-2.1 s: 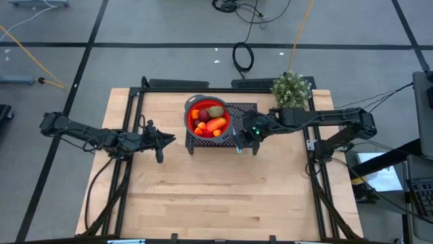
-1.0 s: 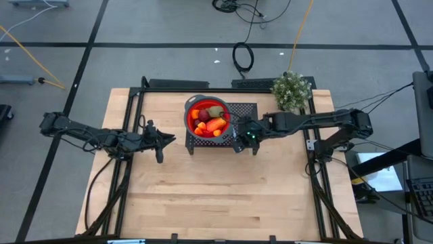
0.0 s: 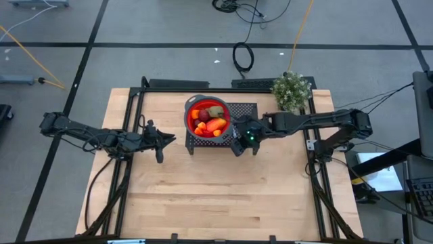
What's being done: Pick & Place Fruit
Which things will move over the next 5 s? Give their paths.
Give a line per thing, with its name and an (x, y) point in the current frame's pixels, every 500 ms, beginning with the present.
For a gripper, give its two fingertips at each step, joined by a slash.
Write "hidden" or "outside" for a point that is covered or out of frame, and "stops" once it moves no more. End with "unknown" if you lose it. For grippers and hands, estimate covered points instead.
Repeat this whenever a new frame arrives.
robot's right gripper: (232, 146)/(236, 143) (231, 144)/(232, 143) (230, 144)/(230, 143) (228, 140)/(228, 140) (230, 136)/(230, 135) (233, 135)/(233, 134) (235, 132)/(235, 132) (245, 130)/(245, 130) (247, 131)/(248, 130) (245, 136)/(249, 131) (242, 138)/(248, 131)

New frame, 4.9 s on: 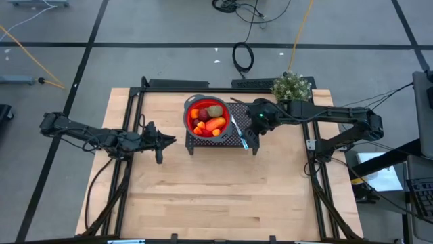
robot's right gripper: (242, 137)/(247, 130) (244, 141)/(252, 136) (241, 141)/(249, 135) (242, 140)/(250, 134) (241, 140)/(248, 135) (239, 142)/(245, 137) (240, 141)/(245, 137) (242, 139)/(243, 138) (244, 137)/(245, 136) (248, 130)/(250, 129) (244, 137)/(246, 137)

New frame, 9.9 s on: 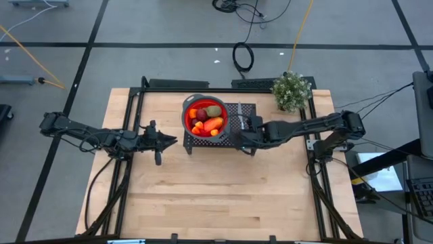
robot's left gripper: (177, 138)/(178, 140) (177, 139)/(178, 141) (178, 141)/(178, 144) (178, 138)/(178, 140) (175, 133)/(176, 135) (161, 128)/(161, 130) (167, 135)/(167, 137) (168, 134)/(168, 136) stops
robot's right gripper: (242, 134)/(247, 134) (249, 131)/(251, 130) (252, 134)/(252, 134) (260, 147)/(260, 147) (277, 144)/(277, 144) (286, 137)/(286, 137) (286, 143)/(286, 143) (272, 148)/(272, 148) (268, 149)/(268, 149) (267, 141)/(267, 141) (267, 141)/(267, 141)

